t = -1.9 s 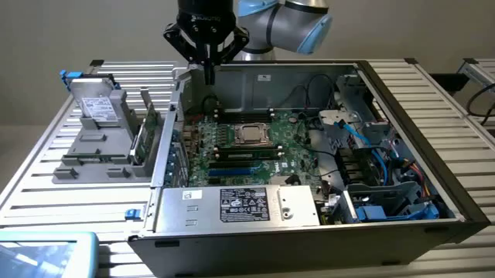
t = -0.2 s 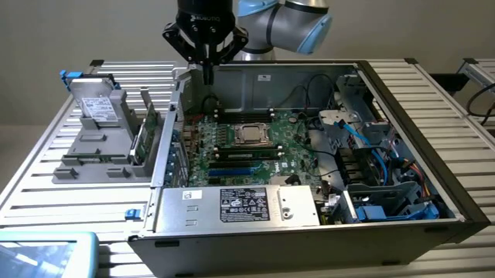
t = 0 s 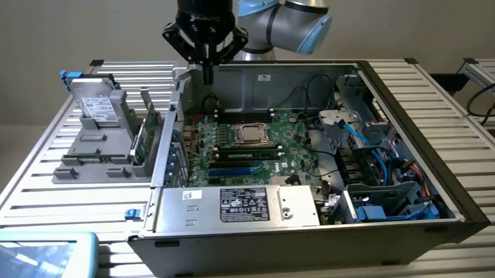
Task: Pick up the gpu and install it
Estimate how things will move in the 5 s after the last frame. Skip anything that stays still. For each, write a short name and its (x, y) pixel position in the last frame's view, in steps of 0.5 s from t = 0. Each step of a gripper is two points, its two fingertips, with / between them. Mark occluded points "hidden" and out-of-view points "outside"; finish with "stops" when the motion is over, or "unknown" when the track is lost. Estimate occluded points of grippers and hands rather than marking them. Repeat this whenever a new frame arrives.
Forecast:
gripper: (208, 80)/(207, 80) (200, 81)/(199, 81) (187, 81)/(186, 81) (174, 82)/(173, 82) (164, 83)/(163, 83) (157, 84)/(156, 84) (146, 86)/(145, 86) (134, 88)/(133, 88) (123, 90)/(122, 90) (117, 92)/(116, 92) (110, 94)/(109, 94)

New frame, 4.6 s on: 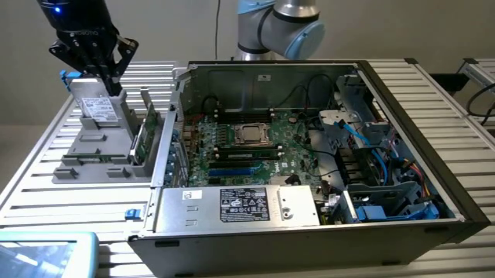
gripper: (116, 92)/(115, 92) (109, 94)/(108, 94) (104, 95)/(103, 95) (99, 96)/(98, 96) (99, 96)/(98, 96) (99, 96)/(98, 96) (99, 96)/(98, 96) (99, 96)/(98, 96) (104, 96)/(93, 95) (109, 94)/(93, 94) (115, 95)/(100, 95)

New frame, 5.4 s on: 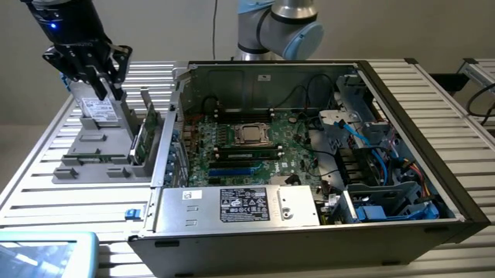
gripper: (120, 97)/(105, 97) (123, 99)/(108, 99) (124, 102)/(109, 102) (126, 103)/(111, 103) (131, 105)/(109, 105) (132, 108)/(111, 108) (133, 111)/(113, 110) (135, 113)/(115, 112) (137, 116)/(117, 116) (139, 119)/(119, 118) (141, 121)/(121, 121)

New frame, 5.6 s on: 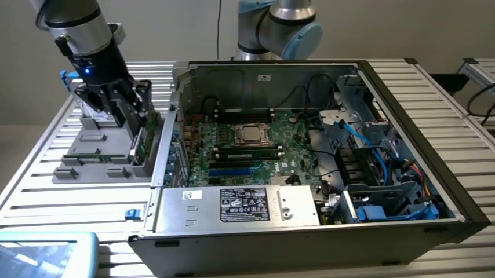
gripper: (143, 123)/(123, 123) (144, 125)/(124, 125) (145, 129)/(126, 129) (146, 131)/(127, 131) (146, 131)/(128, 132) (148, 131)/(129, 132) (148, 133)/(130, 133) (149, 134)/(131, 134) stops

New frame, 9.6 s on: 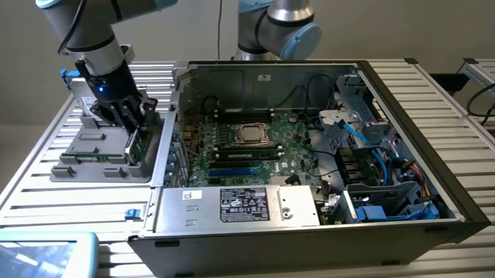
green graphics card: (140, 135) (139, 135) (138, 135) (137, 134) (137, 134) (137, 135) (137, 136) (136, 135) (135, 133) (132, 126) (129, 119)
gripper: (144, 136)/(135, 136) (142, 132)/(134, 133) (142, 132)/(133, 132) (141, 132)/(133, 132) (141, 133)/(133, 133) (141, 134)/(132, 134) (141, 135)/(132, 135) (140, 136)/(132, 136) (139, 132)/(130, 132) (136, 125)/(127, 125) (133, 117)/(124, 117)

